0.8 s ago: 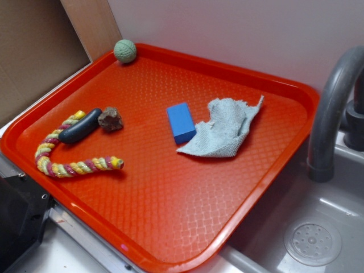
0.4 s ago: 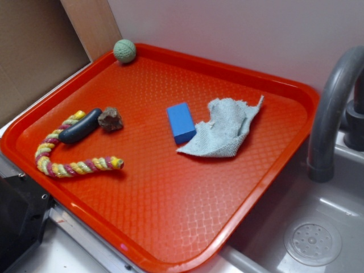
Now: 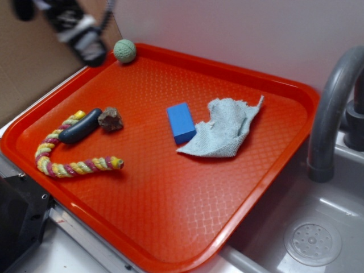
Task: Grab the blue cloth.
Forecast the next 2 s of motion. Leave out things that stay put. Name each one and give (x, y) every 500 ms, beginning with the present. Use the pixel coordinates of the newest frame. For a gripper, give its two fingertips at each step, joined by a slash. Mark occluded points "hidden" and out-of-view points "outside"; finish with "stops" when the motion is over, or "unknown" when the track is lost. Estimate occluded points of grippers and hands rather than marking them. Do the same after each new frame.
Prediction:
light blue cloth: (223, 128) (223, 128) (223, 128) (226, 126) (231, 122)
black robot gripper: (97, 64)/(80, 28) (162, 84)/(145, 44) (195, 121)/(182, 82) (221, 137)/(208, 102) (241, 138)/(229, 111)

